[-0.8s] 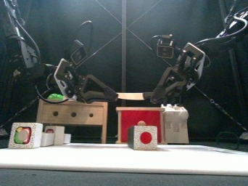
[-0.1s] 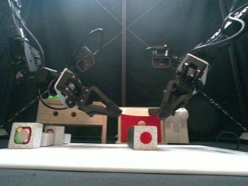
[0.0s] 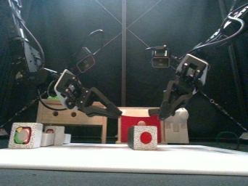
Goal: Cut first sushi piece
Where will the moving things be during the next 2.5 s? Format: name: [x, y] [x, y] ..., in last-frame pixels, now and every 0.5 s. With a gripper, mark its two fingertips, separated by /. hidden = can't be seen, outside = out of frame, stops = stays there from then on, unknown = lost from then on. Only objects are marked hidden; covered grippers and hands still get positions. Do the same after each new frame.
wooden toy knife with black handle: [142, 113] [142, 116] [142, 119] [143, 126] [144, 133] [144, 138]
left gripper: [121, 115]/[122, 113] [119, 118]/[121, 116] [120, 121]/[121, 118] [121, 129]/[122, 127] [121, 137]/[123, 135] [122, 144]/[124, 141]
right gripper: [162, 119]/[159, 117] [162, 123]/[160, 121] [163, 126]/[160, 124] [165, 132]/[162, 130] [166, 139]/[163, 137] [167, 144]/[165, 142]

